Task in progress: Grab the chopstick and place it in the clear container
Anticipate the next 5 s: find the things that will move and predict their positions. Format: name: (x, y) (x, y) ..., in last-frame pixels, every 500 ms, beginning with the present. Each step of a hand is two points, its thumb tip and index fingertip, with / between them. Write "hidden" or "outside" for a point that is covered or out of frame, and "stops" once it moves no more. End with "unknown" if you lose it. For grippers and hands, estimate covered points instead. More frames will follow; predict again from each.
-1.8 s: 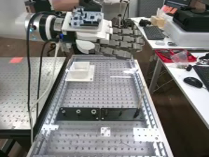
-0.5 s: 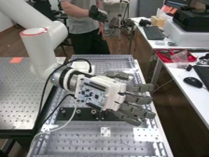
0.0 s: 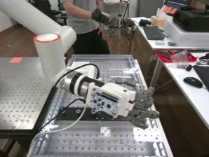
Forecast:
five-fingered robot hand: (136, 83)/(153, 89) (139, 83)/(151, 86) (138, 84)/(150, 87) (137, 87)/(148, 89) (137, 88)/(147, 91) (138, 89)/(147, 91) (138, 89)/(147, 92) (139, 89)/(147, 93) (139, 90)/(146, 93) (139, 91)/(145, 93) (139, 93)/(143, 93)
human hand in black glove on the left: (109, 16)/(110, 23) (111, 16)/(112, 24) (110, 17)/(112, 25) (110, 18)/(111, 26) (110, 19)/(111, 27) (111, 20)/(111, 27) (111, 20)/(112, 27) (111, 20)/(112, 27) (112, 21)/(112, 27) stops

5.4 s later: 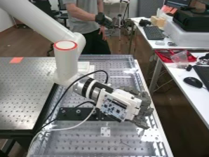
wooden chopstick: (141, 99) (141, 99) (141, 99) (141, 99) (144, 94) (147, 85) (148, 81) hidden hidden hidden hidden
five-fingered robot hand: (139, 93)/(144, 93) (139, 94)/(146, 95) (139, 95)/(145, 94) (141, 94)/(145, 94) (144, 90)/(149, 87) (146, 81)/(153, 78) (144, 69)/(151, 67) (134, 55)/(140, 54) (126, 48)/(131, 48) (123, 47)/(128, 47) (122, 49)/(127, 49)
human hand in black glove on the left: (112, 22)/(113, 27) (112, 22)/(113, 27) (112, 22)/(113, 27) (113, 20)/(114, 26) (114, 16)/(114, 22) (114, 10)/(114, 16) (110, 5)/(111, 11) (105, 2)/(106, 6) (106, 1)/(106, 5) (107, 1)/(107, 5) (108, 1)/(108, 6)
bare human hand on the right: (99, 34)/(104, 40) (99, 34)/(104, 40) (99, 34)/(104, 40) (99, 34)/(104, 40) (100, 34)/(105, 40) (100, 34)/(105, 40) (99, 33)/(103, 39) (97, 30)/(101, 35) (98, 25)/(102, 30) outside (100, 19)/(102, 24)

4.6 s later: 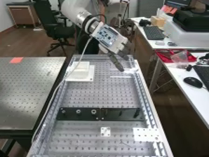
five-fingered robot hand: (123, 47)/(128, 47) (121, 50)/(127, 50) (121, 51)/(127, 51) (121, 52)/(127, 53) (120, 57)/(125, 57) (119, 60)/(124, 61) (120, 62)/(125, 62) (120, 63)/(126, 63) (122, 61)/(130, 62) (124, 57)/(134, 60) (125, 54)/(134, 56)

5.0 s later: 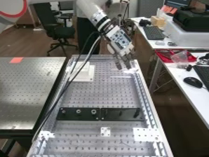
five-fingered robot hand: (125, 54)/(134, 56) (127, 47)/(137, 50) (129, 42)/(140, 46) (129, 36)/(141, 45) (129, 29)/(145, 42) (127, 30)/(144, 40) (126, 24)/(147, 29) (129, 23)/(153, 28) (134, 27)/(159, 36) (137, 27)/(163, 37) (139, 26)/(166, 36)

